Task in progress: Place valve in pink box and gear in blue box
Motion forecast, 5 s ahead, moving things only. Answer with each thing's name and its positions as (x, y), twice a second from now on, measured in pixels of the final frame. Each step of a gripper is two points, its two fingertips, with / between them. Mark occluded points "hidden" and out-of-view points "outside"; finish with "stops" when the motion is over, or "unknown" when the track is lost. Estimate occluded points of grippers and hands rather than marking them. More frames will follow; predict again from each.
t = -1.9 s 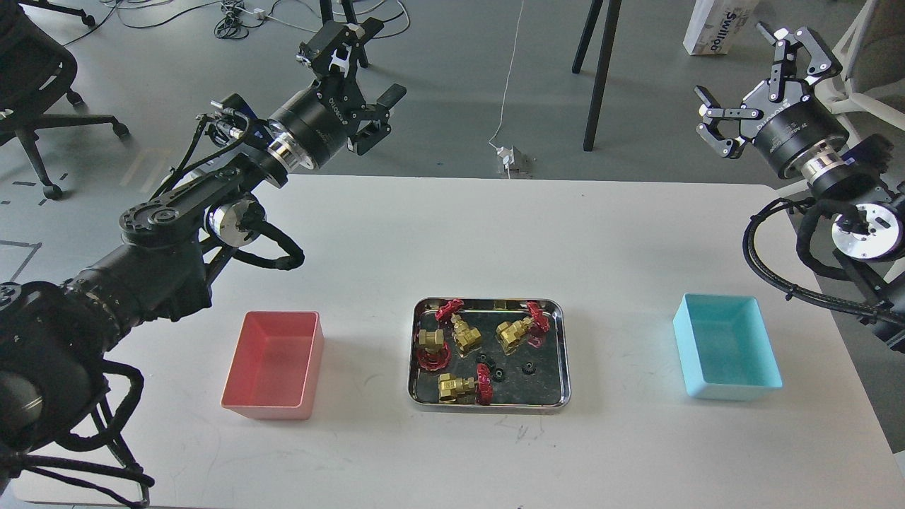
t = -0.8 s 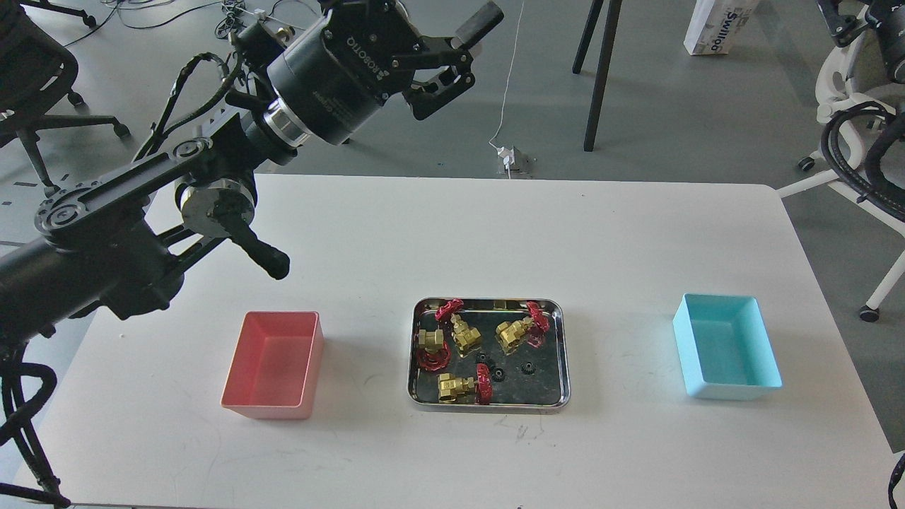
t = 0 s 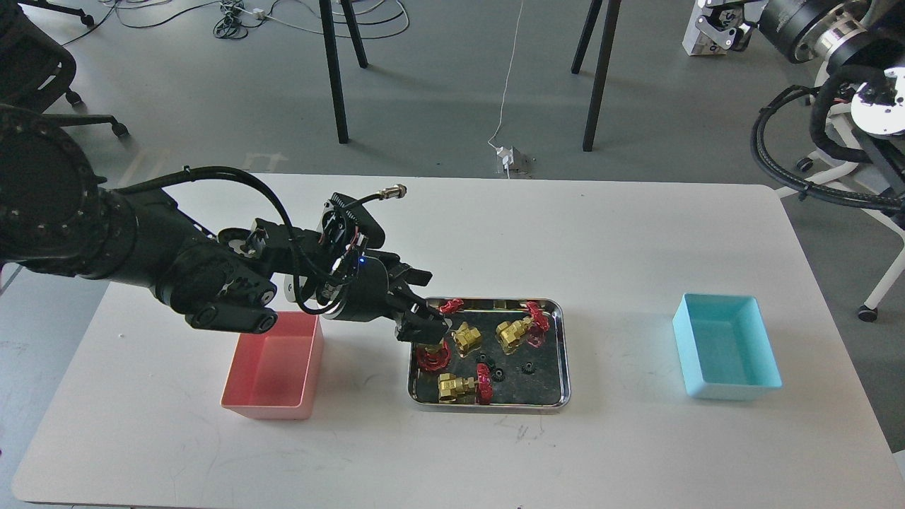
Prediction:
brass valve with red handwheel: (431, 349) (431, 349) (431, 349) (431, 349) (431, 348) (434, 335) (410, 305) (339, 286) (271, 335) (260, 351) (264, 356)
robot's left gripper: (444, 326)/(414, 288) (431, 352)/(404, 315) (423, 351)/(403, 323) (428, 357)/(412, 336) (430, 348)/(421, 335) (442, 338)/(435, 329) (409, 302)/(402, 295) (304, 274)/(296, 267) (252, 341)/(244, 334) (254, 346)/(245, 339) (266, 353)/(248, 339)
robot's right gripper: outside outside outside/(678, 19) outside/(679, 33) outside/(679, 36) outside/(682, 43) outside/(678, 21) outside outside/(676, 8) outside/(676, 23) outside/(676, 36)

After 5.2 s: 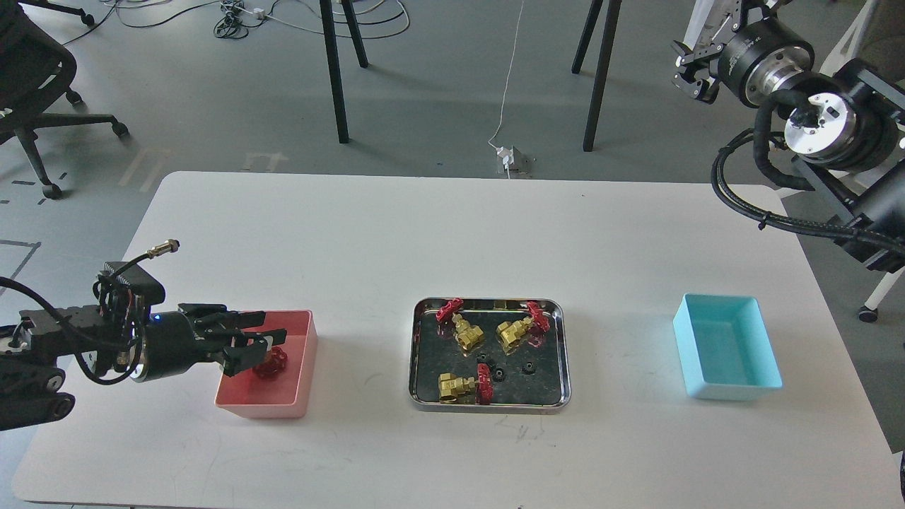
small black gear: (527, 368) (527, 368) (527, 368) (527, 368) (527, 368) hidden hidden hidden hidden (573, 331) (666, 335)
robot's left gripper: (275, 349)/(248, 329) (335, 178)/(311, 200) outside/(420, 52) outside/(409, 70) (342, 6)/(411, 83) (347, 16)/(414, 90) (351, 26)/(416, 98) (351, 27)/(416, 99) (351, 32)/(414, 103) (366, 38)/(429, 108) (391, 60)/(450, 128)
robot's right gripper: outside/(676, 41) (635, 25)/(642, 85) (518, 270)/(560, 247) (524, 358)/(542, 330) (519, 362)/(536, 336) (517, 375)/(534, 350) (515, 381)/(532, 357) (520, 379)/(532, 363) (524, 373)/(527, 368) (639, 281)/(644, 279) (711, 333)/(750, 325)

